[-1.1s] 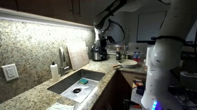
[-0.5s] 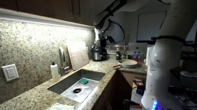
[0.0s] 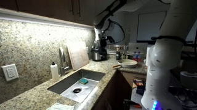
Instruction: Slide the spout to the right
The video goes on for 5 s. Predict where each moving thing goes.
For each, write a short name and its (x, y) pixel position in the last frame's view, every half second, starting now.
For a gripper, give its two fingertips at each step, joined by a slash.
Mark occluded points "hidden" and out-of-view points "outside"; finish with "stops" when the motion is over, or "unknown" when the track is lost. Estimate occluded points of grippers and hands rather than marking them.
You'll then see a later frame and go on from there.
gripper: (106, 60)/(103, 60) (106, 60)/(103, 60) (99, 61)/(95, 62) (87, 65)/(80, 67) (83, 66)/(76, 67) (75, 67)/(67, 69) (74, 63)/(67, 65) (67, 61)/(59, 63) (67, 57)/(59, 60) (69, 57)/(62, 59) (75, 57)/(68, 59)

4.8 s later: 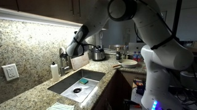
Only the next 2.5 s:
curved metal faucet spout: (63, 57) (66, 55) stops
gripper: (71, 57)/(64, 59) (82, 56)/(75, 58) (88, 56)/(81, 57) (84, 63)/(76, 65) (87, 74)/(78, 76) (94, 70)/(85, 74)

